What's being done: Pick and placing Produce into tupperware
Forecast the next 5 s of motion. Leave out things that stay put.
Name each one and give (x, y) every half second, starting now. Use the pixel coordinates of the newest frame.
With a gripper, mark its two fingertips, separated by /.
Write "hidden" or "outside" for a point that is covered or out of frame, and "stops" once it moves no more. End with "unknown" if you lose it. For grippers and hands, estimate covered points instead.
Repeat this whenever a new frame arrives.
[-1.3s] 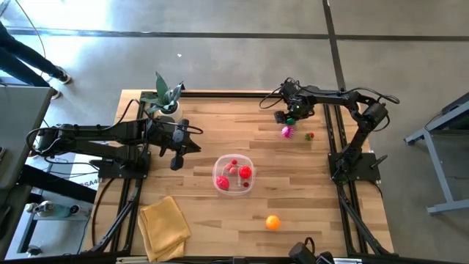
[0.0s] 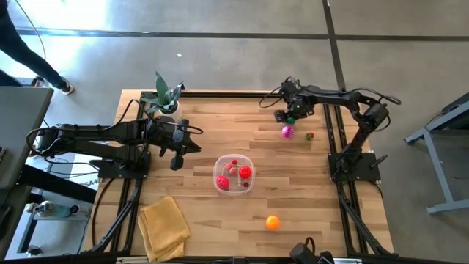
green toy vegetable: (290, 119) (278, 129) (265, 138) (252, 148) (242, 159) (239, 168) stops
robot's right gripper: (283, 121)/(293, 119) (278, 119)/(288, 117) (262, 132)/(269, 127) (247, 154)/(251, 146) (237, 167)/(240, 156) (235, 174)/(238, 163) (236, 174)/(238, 162) (236, 172)/(239, 159) (273, 128)/(287, 122) (283, 119)/(297, 116) (280, 123)/(293, 120)

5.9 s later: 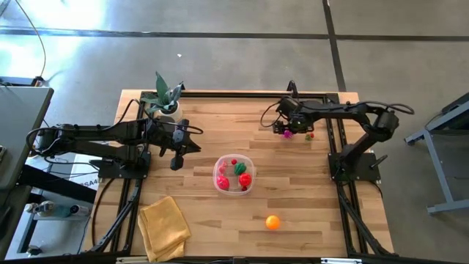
purple toy onion: (288, 132) (289, 132) (289, 132) (290, 132) (290, 131) (291, 131) (291, 131) (277, 136) (264, 142) (249, 151) (233, 164)
robot's right gripper: (280, 132)/(292, 132) (281, 132)/(293, 132) (282, 132)/(294, 133) (283, 133)/(294, 133) (284, 133)/(294, 133) (284, 133)/(295, 132) (285, 133)/(295, 132) (282, 130)/(292, 129) (265, 138)/(272, 134) (241, 161)/(245, 151) (228, 172)/(230, 161)

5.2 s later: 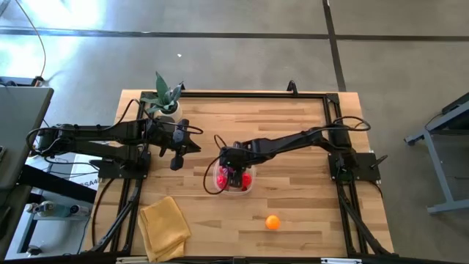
robot's right gripper: (228, 174)/(230, 163) (229, 177)/(231, 166) (228, 177)/(230, 164) (228, 178)/(229, 165) (227, 178)/(229, 165) (228, 175)/(231, 159) (265, 144)/(279, 133) (288, 129)/(305, 123) (300, 132)/(316, 133) stops

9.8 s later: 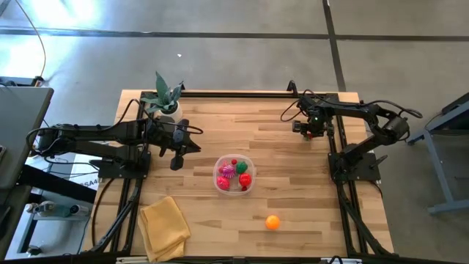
small toy strawberry: (308, 136) (309, 136) (301, 129) (261, 133) (240, 153) hidden hidden hidden (236, 175) stops
robot's right gripper: (303, 137)/(310, 138) (304, 137)/(310, 138) (297, 129)/(303, 130) (259, 133)/(262, 130) (238, 157)/(239, 151) (235, 173)/(236, 167) (235, 178)/(236, 172) (234, 179)/(236, 169) (235, 174)/(238, 161) (258, 181)/(266, 171) (268, 210)/(277, 200)

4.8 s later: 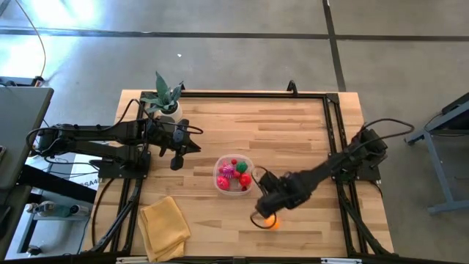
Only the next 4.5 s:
robot's right gripper: (264, 199)/(273, 189) (269, 220)/(279, 211) (267, 226)/(277, 216) (267, 230)/(277, 220) (268, 230)/(277, 220) (268, 228)/(278, 218) (270, 226)/(278, 218) (271, 226)/(279, 218) stops

